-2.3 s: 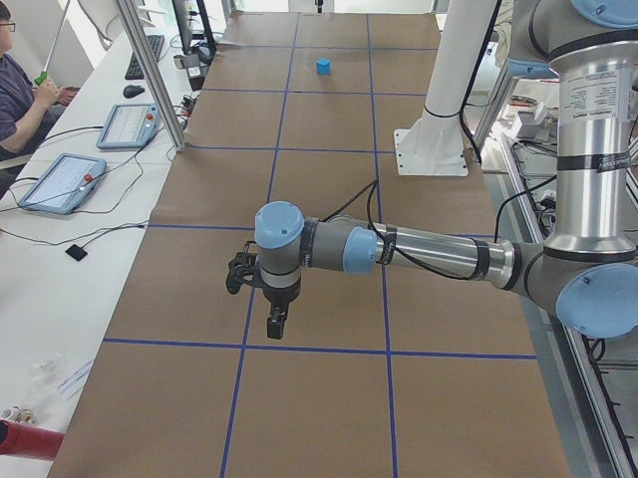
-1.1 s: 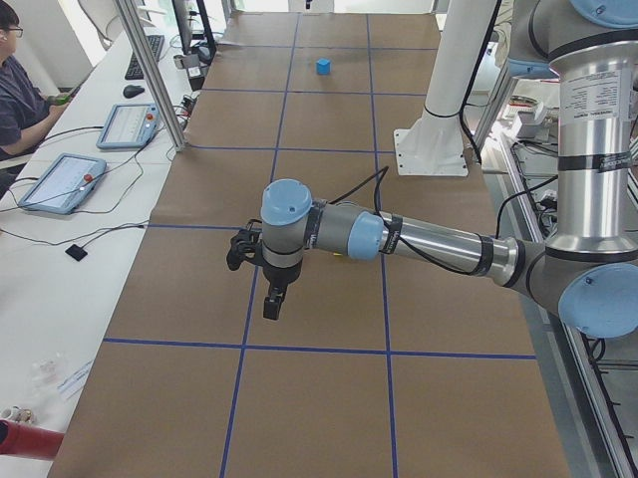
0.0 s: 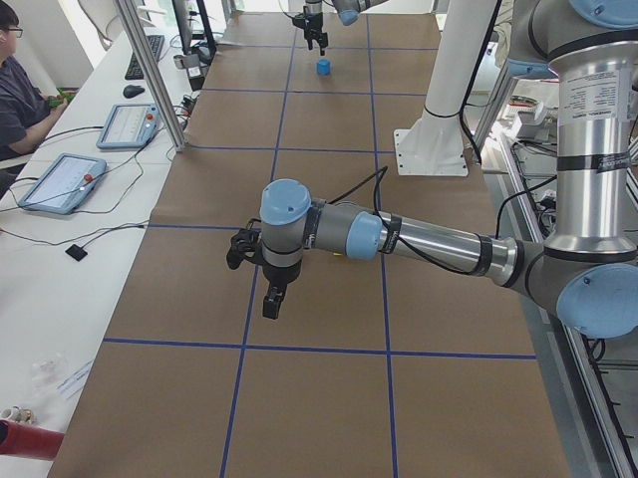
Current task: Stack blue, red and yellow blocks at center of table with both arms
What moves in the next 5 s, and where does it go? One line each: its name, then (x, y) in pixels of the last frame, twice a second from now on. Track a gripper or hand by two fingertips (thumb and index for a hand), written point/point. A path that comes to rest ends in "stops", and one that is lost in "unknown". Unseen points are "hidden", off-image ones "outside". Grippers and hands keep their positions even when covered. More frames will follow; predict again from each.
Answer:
blue block: (323, 67) (323, 67) (323, 67) (321, 66) (312, 63) (302, 59) (295, 84) (293, 111) (295, 126) (297, 140) (297, 144)
person's left hand: (62, 98)/(68, 97) (61, 98)/(67, 97) (60, 98)/(66, 97) (59, 98)/(65, 97) (63, 92)/(69, 91) (67, 87)/(73, 86) (66, 78)/(71, 76) (67, 74)/(72, 71) (70, 76)/(76, 74) (74, 79)/(81, 77) (76, 80)/(84, 78)
robot's right gripper: (323, 57)/(312, 52) (325, 63)/(314, 57) (327, 66)/(316, 60) (327, 71)/(317, 65) (322, 69)/(316, 65) (303, 60)/(298, 56) (294, 85)/(293, 79) (287, 125)/(291, 117) (290, 140)/(294, 132) (293, 145)/(296, 137) (294, 149)/(298, 137)

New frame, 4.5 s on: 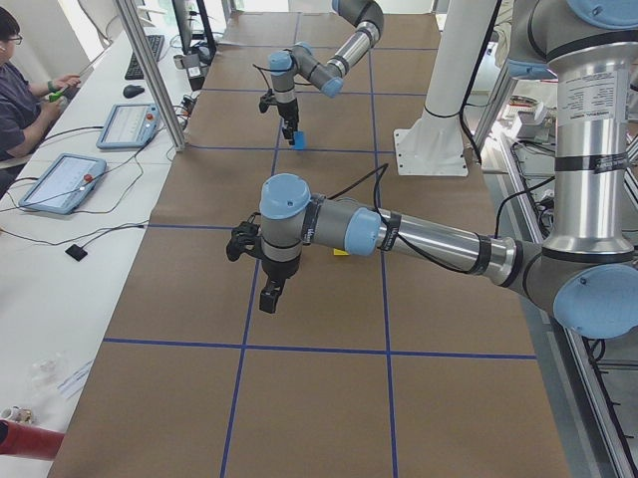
red block: hidden hidden hidden (288, 249) (288, 249) (288, 249) (288, 249) (288, 249) (288, 249) (285, 209) (282, 162)
robot's left gripper: (271, 309)/(285, 278) (272, 310)/(286, 279) (271, 303)/(284, 272) (279, 252)/(290, 226) (289, 244)/(302, 223) (288, 247)/(301, 227) (282, 249)/(295, 230) (278, 254)/(291, 235) (283, 255)/(293, 239) (286, 237)/(293, 226) (278, 169)/(284, 160)
robot's right gripper: (293, 145)/(296, 137) (294, 149)/(298, 137) (286, 138)/(291, 126) (275, 100)/(280, 92) (278, 71)/(279, 63) (281, 69)/(282, 61) (281, 70)/(282, 62) (281, 69)/(282, 61) (282, 68)/(283, 59) (279, 59)/(281, 51) (280, 35)/(279, 27)

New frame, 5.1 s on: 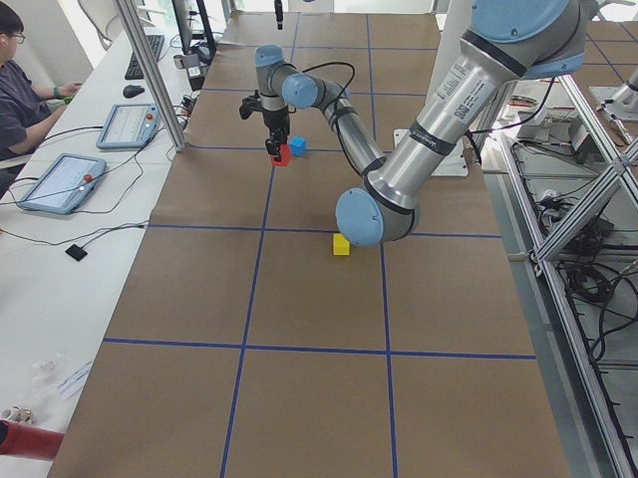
red block: (281, 155) (285, 144) (288, 133) (291, 124) (293, 127) (295, 130) (296, 132) stops
robot's left gripper: (278, 162)/(284, 153) (289, 133)/(293, 124) (289, 129)/(293, 120) (290, 130)/(295, 121) (292, 133)/(298, 124) (293, 136)/(299, 127) (291, 139)/(297, 131) (291, 140)/(297, 132) (293, 140)/(299, 132) (291, 140)/(301, 126) (290, 123)/(300, 108)
robot's right gripper: (281, 32)/(280, 24) (293, 19)/(290, 11) (304, 12)/(300, 4) (311, 13)/(308, 5) stops

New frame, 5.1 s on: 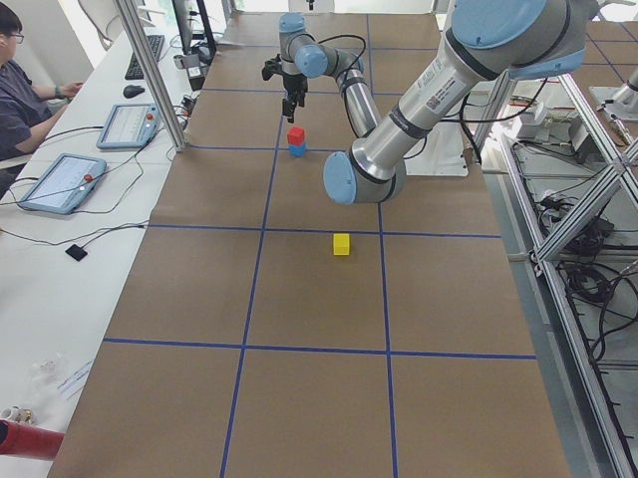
yellow block: (341, 244) (341, 244) (341, 244) (341, 244) (341, 244) (341, 244) (341, 244) (339, 232) (336, 210) (330, 185) (314, 156)
robot's left gripper: (291, 124)/(302, 109) (311, 190)/(319, 172) (322, 229)/(321, 207) (335, 235)/(333, 215) (337, 245)/(338, 226) (338, 248)/(339, 229) (340, 253)/(341, 234) (343, 251)/(345, 234) (349, 238)/(350, 226) (331, 183)/(334, 172) (308, 134)/(313, 125)

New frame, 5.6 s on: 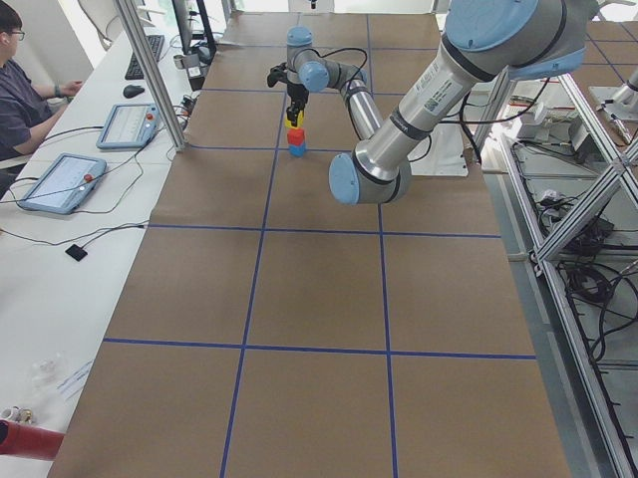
person's left hand: (77, 86)/(84, 83) (77, 85)/(84, 82) (76, 86)/(83, 83) (74, 90)/(81, 87) (70, 96)/(77, 94) (66, 102)/(72, 101) (65, 104)/(71, 103) (65, 104)/(71, 103) (66, 103)/(72, 102) (68, 101)/(74, 99) (70, 98)/(77, 95)
robot's left gripper: (295, 127)/(301, 118) (293, 128)/(299, 120) (296, 132)/(301, 124) (298, 133)/(304, 125) (298, 134)/(303, 126) (296, 132)/(305, 118) (284, 119)/(294, 104) (271, 170)/(282, 151) (248, 278)/(266, 253) (245, 348)/(260, 315) (253, 362)/(266, 327)

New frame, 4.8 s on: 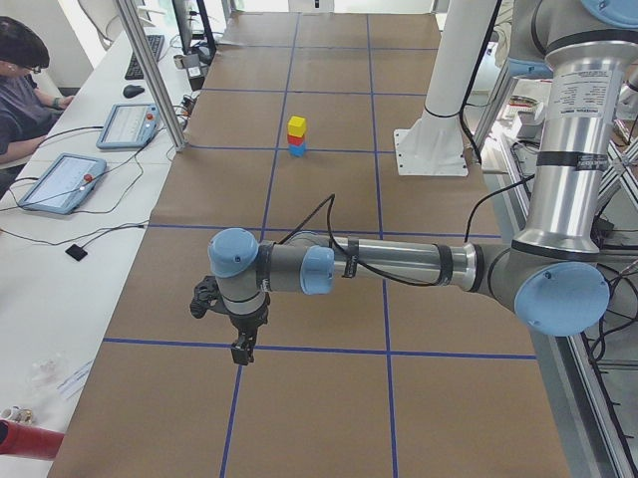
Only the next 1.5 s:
person's left hand: (69, 100)/(76, 98) (72, 95)/(79, 93) (74, 89)/(81, 85) (76, 85)/(83, 81)

